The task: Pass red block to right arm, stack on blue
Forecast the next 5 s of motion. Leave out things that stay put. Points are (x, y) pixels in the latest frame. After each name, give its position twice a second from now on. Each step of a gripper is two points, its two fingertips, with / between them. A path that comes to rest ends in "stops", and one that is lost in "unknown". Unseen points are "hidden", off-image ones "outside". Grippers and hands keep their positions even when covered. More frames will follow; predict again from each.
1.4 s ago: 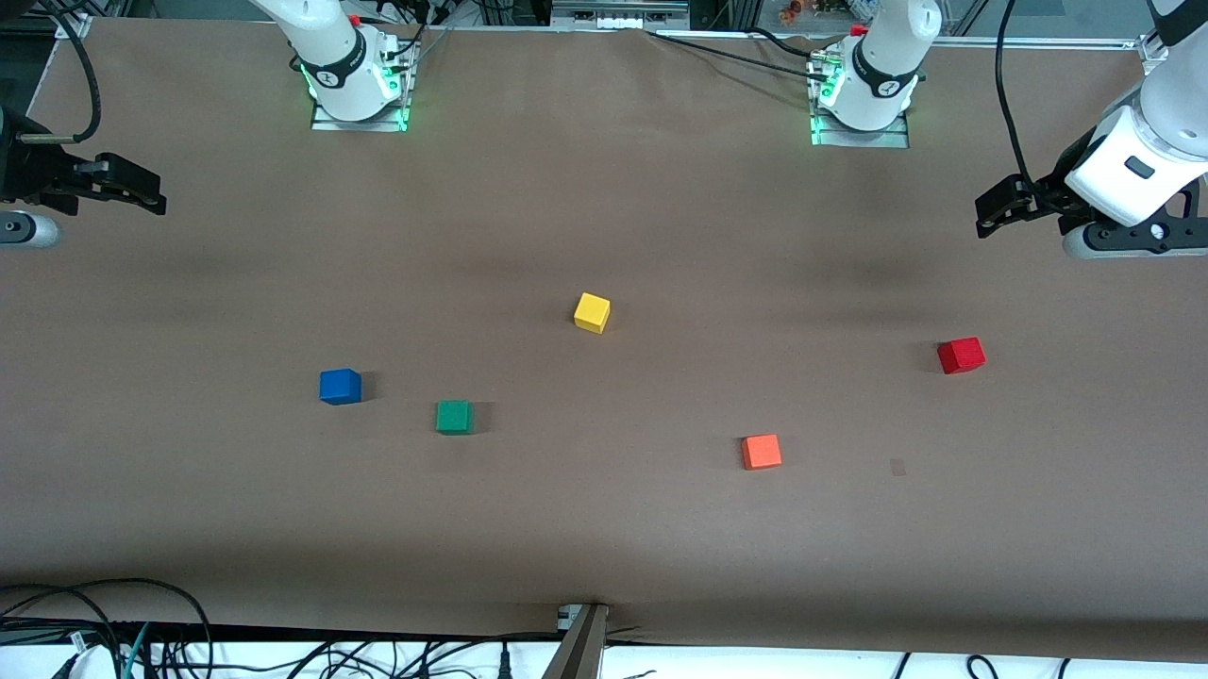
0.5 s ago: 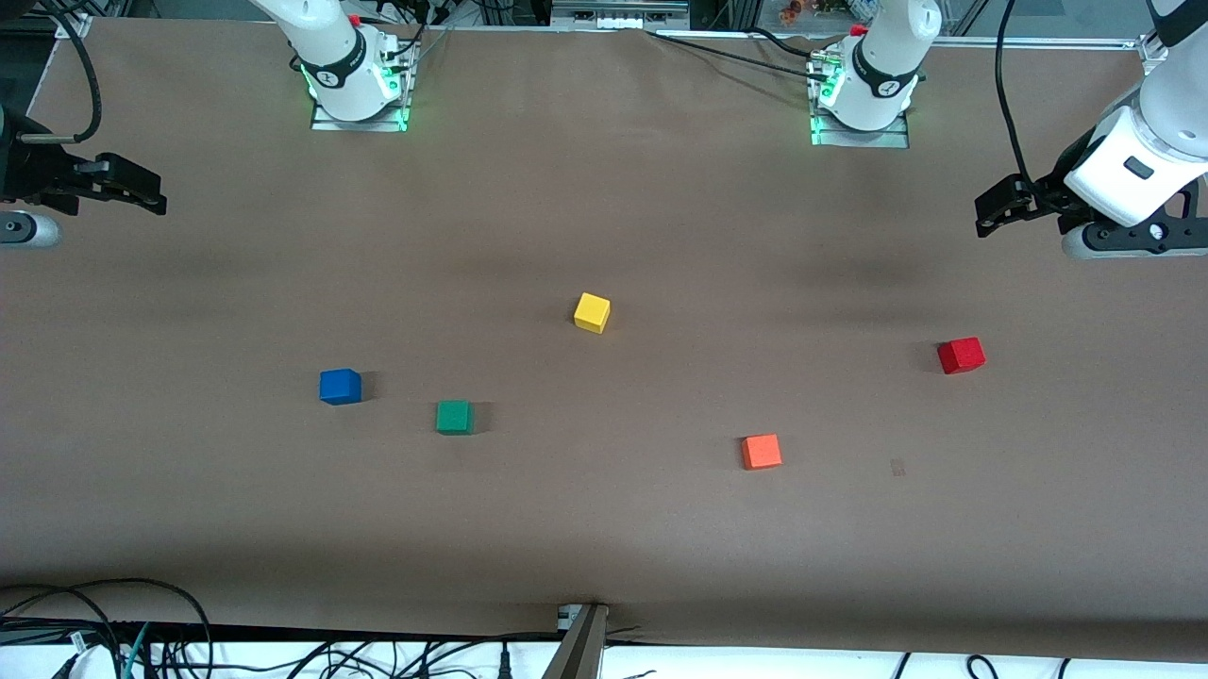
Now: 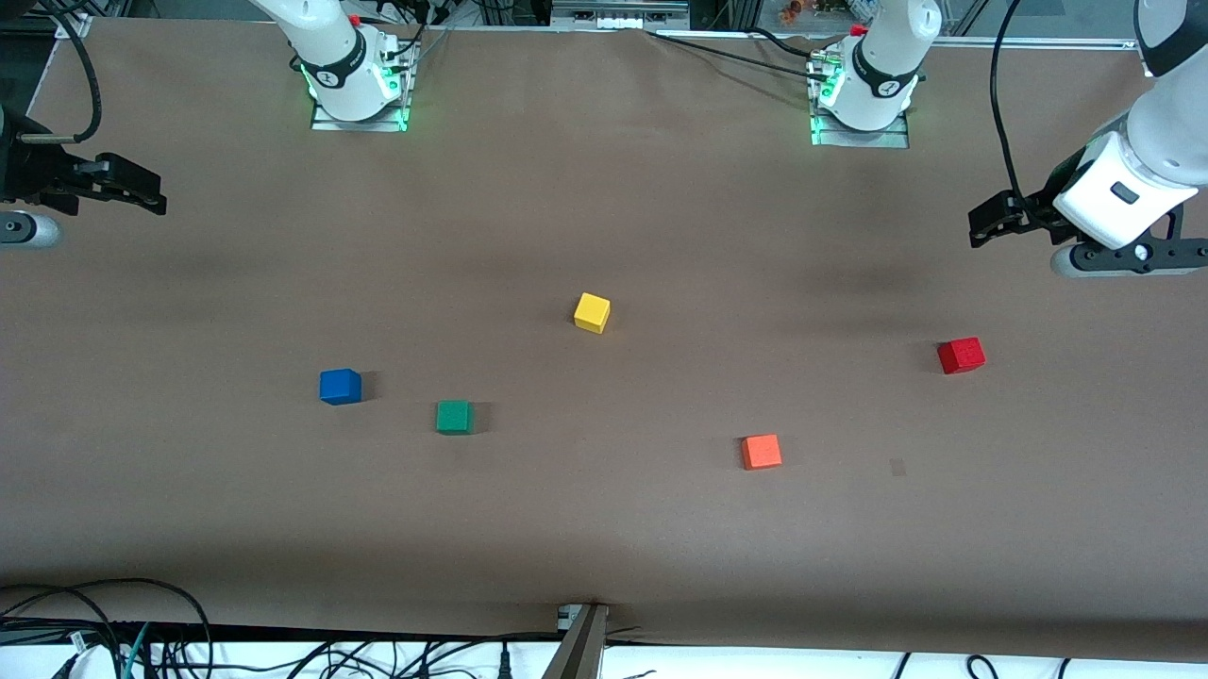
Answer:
red block: (961, 355) (961, 355) (961, 355) (961, 355) (961, 355) (961, 355) (960, 355) (959, 358) (949, 362) (894, 354) (839, 346)
robot's left gripper: (974, 239)/(1047, 237) (975, 253)/(1047, 250) (966, 334)/(1029, 330) (935, 345)/(987, 342) (931, 349)/(980, 347) (927, 349)/(975, 347) (939, 357)/(983, 353) (941, 359)/(967, 355) (946, 365)/(975, 366) (919, 360)/(943, 374) (851, 340)/(865, 364)
robot's right gripper: (80, 208)/(160, 208) (80, 208)/(160, 208) (80, 208)/(160, 208) (84, 208)/(164, 208) (87, 209)/(166, 207) (86, 209)/(166, 207) (87, 209)/(167, 208) (116, 231)/(192, 229) (180, 252)/(253, 243) (289, 273)/(347, 256) (415, 294)/(460, 276)

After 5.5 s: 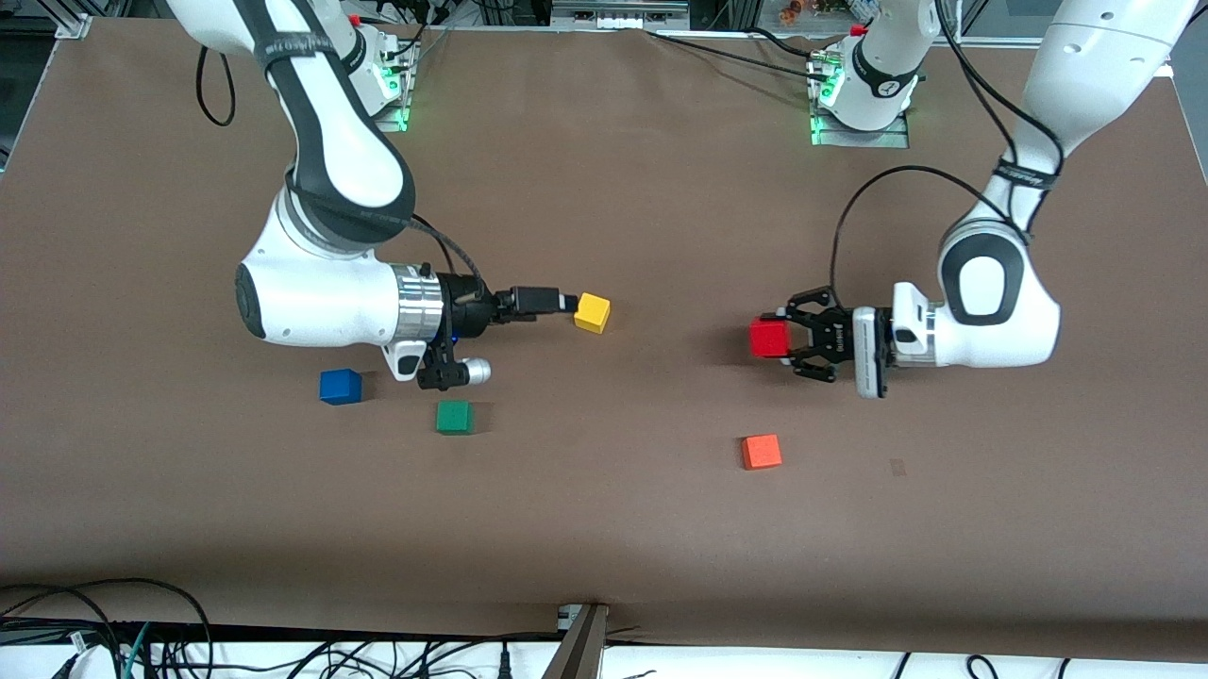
red block: (768, 338) (704, 324) (647, 312) (627, 317) (626, 321) (625, 321) (627, 321) (629, 319) (606, 327) (551, 341) (477, 359)
robot's left gripper: (765, 321)/(769, 352) (692, 305)/(692, 341) (640, 294)/(641, 331) (616, 300)/(619, 337) (615, 303)/(618, 340) (614, 302)/(617, 339) (615, 302)/(617, 339) (630, 284)/(631, 346) (691, 270)/(685, 334) (793, 249)/(789, 312) (833, 257)/(851, 312)
robot's right gripper: (534, 313)/(573, 303) (566, 335)/(594, 335) (600, 322)/(625, 322) (606, 314)/(632, 314) (604, 315)/(629, 316) (614, 315)/(630, 316) (615, 315)/(631, 315) (617, 313)/(632, 313) (596, 327)/(611, 326) (528, 340)/(546, 337) (457, 358)/(482, 353)

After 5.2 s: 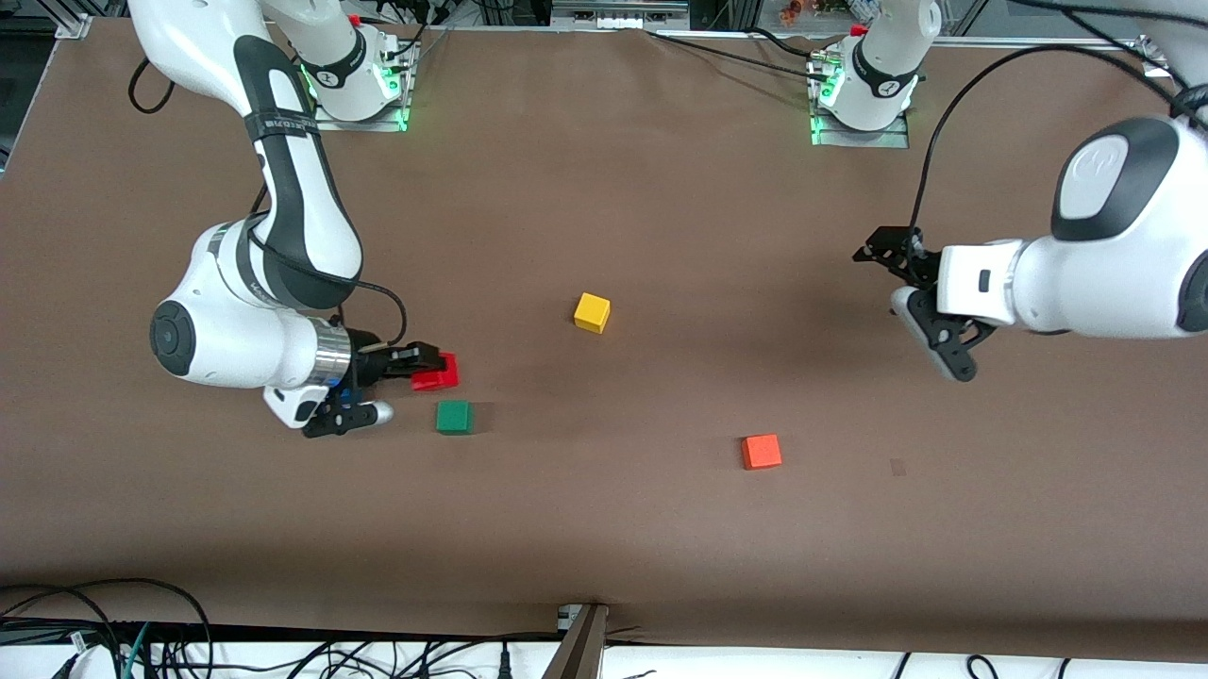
red block: (436, 372) (362, 396) (327, 404) (319, 395) (320, 386) (323, 382) stops
robot's left gripper: (862, 255)/(897, 304) (918, 260)/(981, 294) (974, 257)/(1045, 285) (1001, 255)/(1078, 278) (993, 221)/(1074, 235) (993, 218)/(1072, 228) (987, 220)/(1065, 227) stops
robot's right gripper: (411, 373)/(439, 366) (339, 402)/(372, 393) (302, 409)/(335, 402) (298, 396)/(331, 391) (299, 384)/(331, 379) (304, 382)/(335, 377) (306, 377)/(336, 373) (298, 380)/(340, 374) (282, 386)/(336, 378) (244, 375)/(301, 367) (144, 306)/(213, 295)

